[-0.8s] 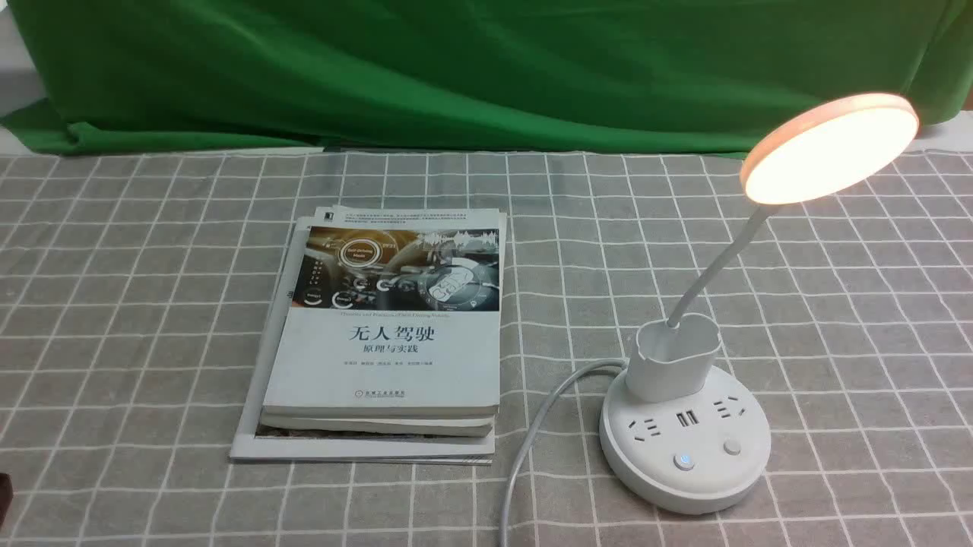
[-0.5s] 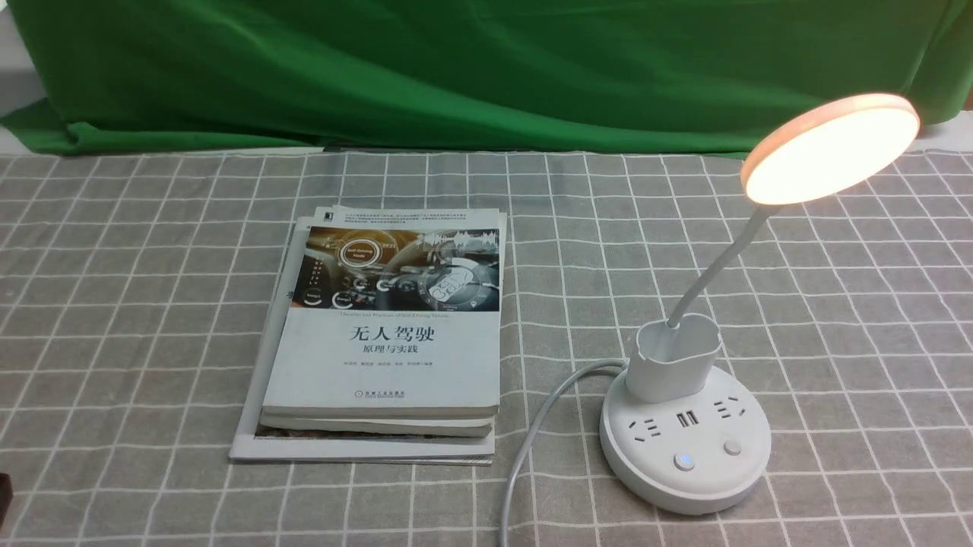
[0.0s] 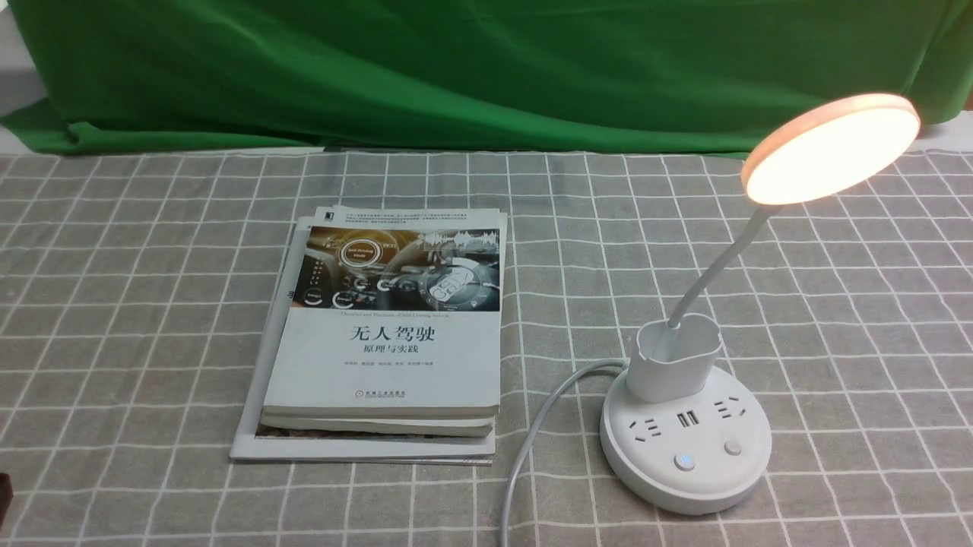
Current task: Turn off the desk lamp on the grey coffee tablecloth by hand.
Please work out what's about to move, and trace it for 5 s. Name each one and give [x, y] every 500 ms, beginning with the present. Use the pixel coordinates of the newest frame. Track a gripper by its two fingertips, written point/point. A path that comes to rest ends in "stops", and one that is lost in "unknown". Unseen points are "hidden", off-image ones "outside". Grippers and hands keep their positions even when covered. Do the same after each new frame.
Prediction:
robot's right gripper: outside outside [871, 424]/[881, 424] [748, 444]/[758, 442] [735, 431]/[745, 429] [743, 437]/[747, 436] [733, 451]/[737, 450] [736, 394]/[740, 394] [735, 440]/[739, 440] [942, 296]/[947, 295] outside

